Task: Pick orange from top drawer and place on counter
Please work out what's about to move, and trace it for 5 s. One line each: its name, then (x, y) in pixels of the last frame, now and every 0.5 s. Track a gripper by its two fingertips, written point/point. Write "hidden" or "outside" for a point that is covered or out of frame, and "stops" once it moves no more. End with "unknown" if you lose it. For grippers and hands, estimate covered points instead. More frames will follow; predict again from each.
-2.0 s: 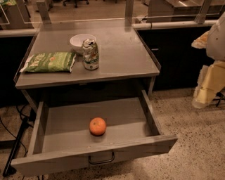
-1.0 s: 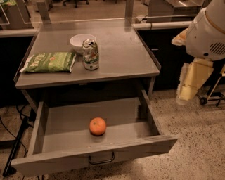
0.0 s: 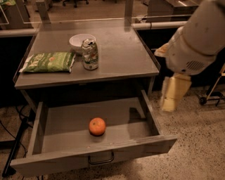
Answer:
robot gripper: (166, 112)/(155, 53) (152, 115)/(145, 61) (138, 119)/(135, 68) (127, 122)/(126, 74) (122, 125)/(121, 77) (111, 126)/(110, 80) (106, 129)/(105, 85) (99, 131)/(99, 89) (97, 131)/(99, 92) (95, 132)/(98, 97) (93, 134)/(96, 101)

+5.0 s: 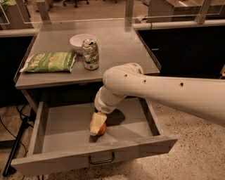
orange: (98, 127) (98, 127) (98, 127) (98, 127) (98, 127) (98, 127) (98, 128) (98, 128) (101, 123) (105, 117) (107, 111)
robot gripper: (93, 134)/(96, 101) (93, 138)/(96, 105) (93, 141)/(96, 110) (92, 143)/(95, 113) (89, 143)/(92, 114) (88, 141)/(90, 117) (87, 137)/(89, 122) (87, 137)/(89, 122) (90, 131)/(92, 117) (93, 123)/(95, 109) (94, 118)/(96, 103)

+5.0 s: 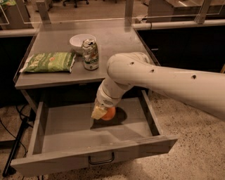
orange: (107, 111) (111, 105) (117, 94) (118, 91) (118, 80) (119, 66) (120, 63) (125, 52) (129, 41) (128, 44) (122, 50)
robot gripper: (94, 118)/(96, 103) (98, 111)/(100, 96) (103, 99)/(105, 84) (104, 97)/(106, 82) (105, 85)/(107, 70) (106, 71)/(108, 57) (107, 68)/(109, 54) (113, 57)/(115, 43) (117, 46)/(120, 32) (116, 49)/(119, 35) (111, 54)/(114, 41)

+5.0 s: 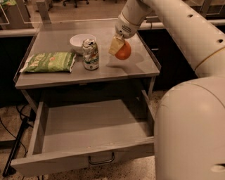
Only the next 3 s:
orange: (122, 50) (121, 54) (119, 58) (118, 60) stops
robot gripper: (111, 54)/(114, 41) (110, 57)/(113, 44) (109, 60)/(112, 47) (108, 62)/(111, 50) (109, 63)/(112, 50) (109, 63)/(112, 50) (109, 65)/(114, 45)

